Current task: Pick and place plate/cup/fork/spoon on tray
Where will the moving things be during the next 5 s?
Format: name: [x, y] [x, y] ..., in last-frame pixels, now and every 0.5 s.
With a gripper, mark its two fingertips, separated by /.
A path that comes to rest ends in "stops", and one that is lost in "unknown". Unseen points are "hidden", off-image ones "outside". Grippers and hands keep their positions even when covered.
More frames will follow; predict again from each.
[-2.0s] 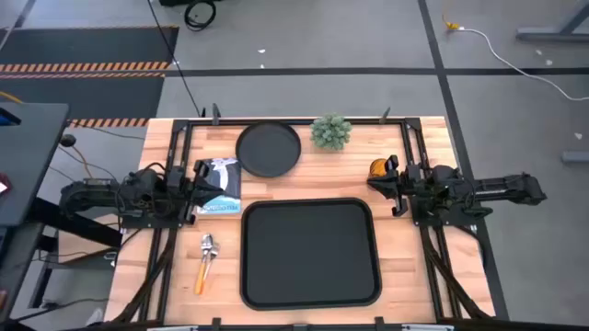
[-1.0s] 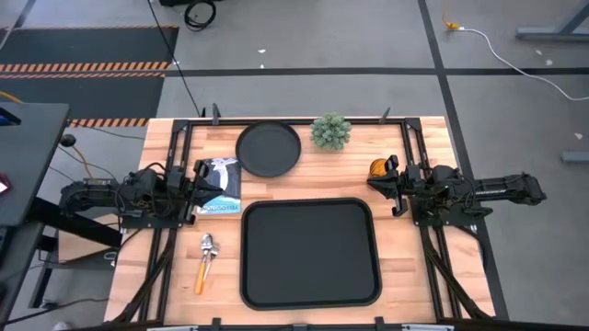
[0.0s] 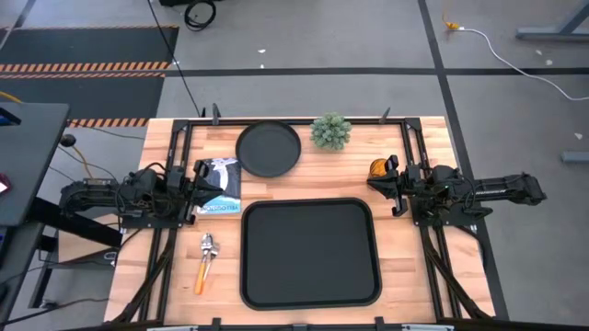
robot's left gripper: [222, 190]/[222, 192] [222, 190]/[222, 192] [222, 190]/[222, 192] [222, 190]/[222, 192] [222, 189]/[221, 190] [222, 180]/[222, 183] [222, 174]/[222, 185] [220, 169]/[221, 179] [217, 168]/[217, 178] [217, 169]/[216, 178] [217, 161]/[218, 169]
robot's right gripper: [367, 182]/[367, 180] [367, 182]/[367, 180] [367, 182]/[367, 180] [367, 182]/[367, 180] [370, 177]/[370, 175] [370, 176]/[369, 175] [368, 175]/[368, 173] [371, 174]/[371, 172] [371, 182]/[371, 181] [372, 177]/[372, 176] [376, 158]/[376, 157]

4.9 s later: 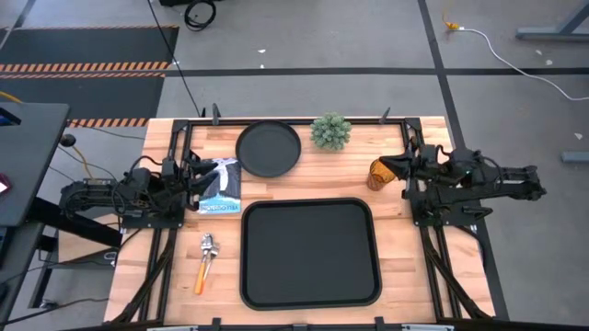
amber cup: [380, 175] [380, 175] [380, 175] [380, 175] [380, 175] [380, 175] [380, 175] [380, 175] [380, 175] [375, 173] [361, 176]
robot's right gripper: [377, 159]/[377, 158] [366, 165]/[367, 159] [366, 164]/[370, 154] [368, 175]/[372, 163] [378, 187]/[382, 174] [383, 189]/[387, 177] [376, 184]/[378, 177] [377, 182]/[378, 179] [377, 180]/[377, 180] [376, 177]/[376, 176] [366, 181]/[366, 181]

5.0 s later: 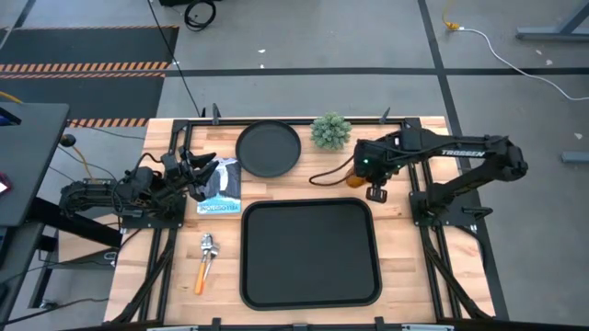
amber cup: [361, 176] hidden hidden hidden hidden hidden hidden hidden hidden [357, 218] [357, 218]
robot's right gripper: [366, 181]/[366, 181] [357, 212]/[357, 211] [355, 227]/[355, 227] [355, 229]/[355, 228] [355, 226]/[355, 226] [355, 232]/[356, 228] [355, 234]/[356, 226] [355, 235]/[357, 221] [351, 232]/[353, 217] [344, 217]/[345, 201] [346, 203]/[349, 188]

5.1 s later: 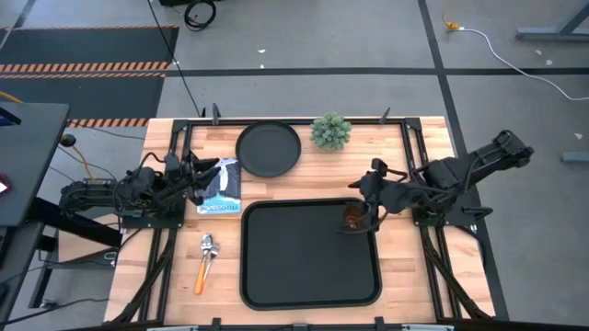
robot's left gripper: [220, 160]/[221, 168] [221, 167]/[222, 175] [225, 169]/[226, 177] [226, 169]/[227, 176] [225, 168]/[226, 174] [225, 168]/[226, 175] [228, 166]/[230, 173] [234, 163]/[237, 169] [244, 166]/[247, 172] [253, 166]/[255, 172] [261, 168]/[264, 174]
robot's right gripper: [345, 203]/[348, 188] [342, 202]/[345, 187] [349, 200]/[352, 186] [353, 198]/[355, 185] [358, 199]/[358, 188] [361, 196]/[361, 186] stops

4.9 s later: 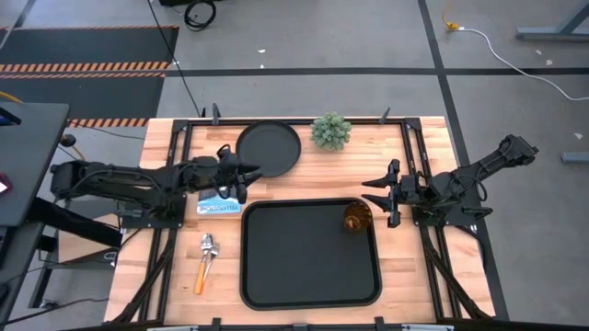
robot's left gripper: [260, 167]/[263, 174] [266, 170]/[270, 176] [275, 172]/[278, 179] [278, 172]/[282, 179] [280, 173]/[283, 180] [280, 174]/[283, 180] [267, 173]/[268, 181] [249, 168]/[248, 176] [254, 169]/[254, 176] stops

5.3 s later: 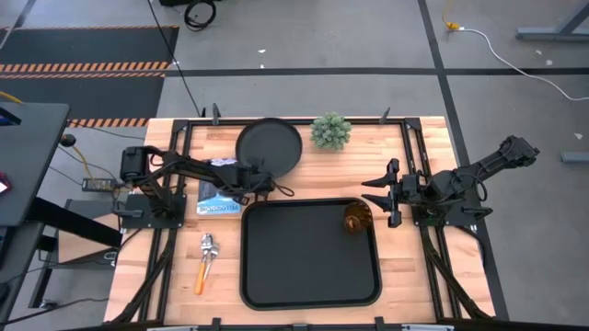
round black plate: [269, 148] [279, 177] [289, 220] [300, 249] [308, 257] [312, 258] [315, 258] stops
robot's left gripper: [255, 175]/[255, 175] [256, 196]/[256, 196] [255, 230]/[254, 230] [267, 247]/[266, 247] [275, 250]/[275, 250] [280, 251]/[277, 251] [288, 250]/[278, 251] [288, 246]/[279, 248] stops

